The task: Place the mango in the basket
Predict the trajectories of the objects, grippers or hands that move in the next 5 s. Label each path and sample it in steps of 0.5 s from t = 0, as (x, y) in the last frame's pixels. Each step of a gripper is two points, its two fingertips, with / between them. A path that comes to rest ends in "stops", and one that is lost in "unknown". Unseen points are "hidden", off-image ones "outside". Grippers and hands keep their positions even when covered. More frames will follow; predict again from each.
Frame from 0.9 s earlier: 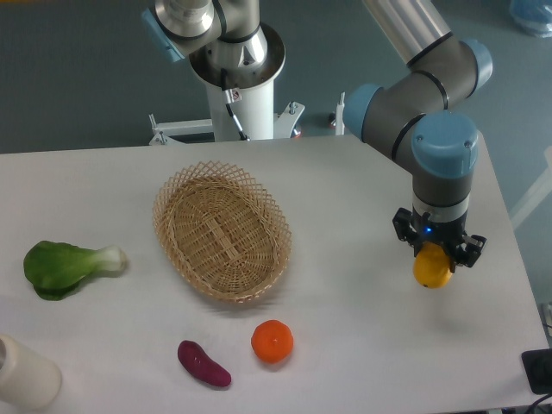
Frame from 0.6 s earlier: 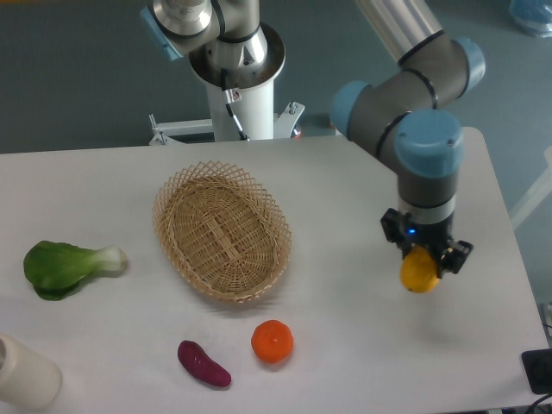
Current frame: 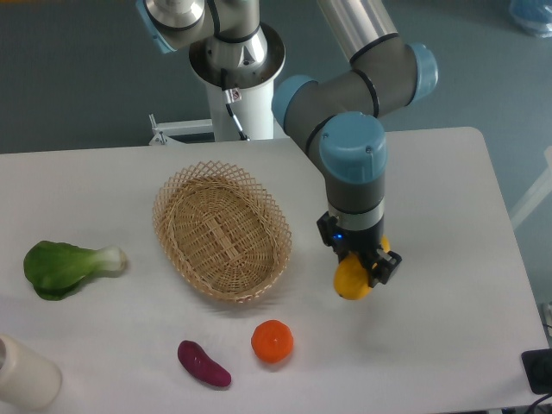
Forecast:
yellow mango: (361, 267) (339, 265) (327, 259) (281, 250) (244, 242) (235, 252) stops
gripper: (373, 279)/(348, 263) (350, 277)/(324, 261) (337, 272)/(314, 258) (291, 264)/(269, 249) (251, 255)/(228, 236) (245, 255)/(223, 235) (243, 261)/(211, 232) (273, 267)/(236, 240) (351, 273)/(307, 248) (411, 283)/(367, 255) (414, 285)/(373, 254)

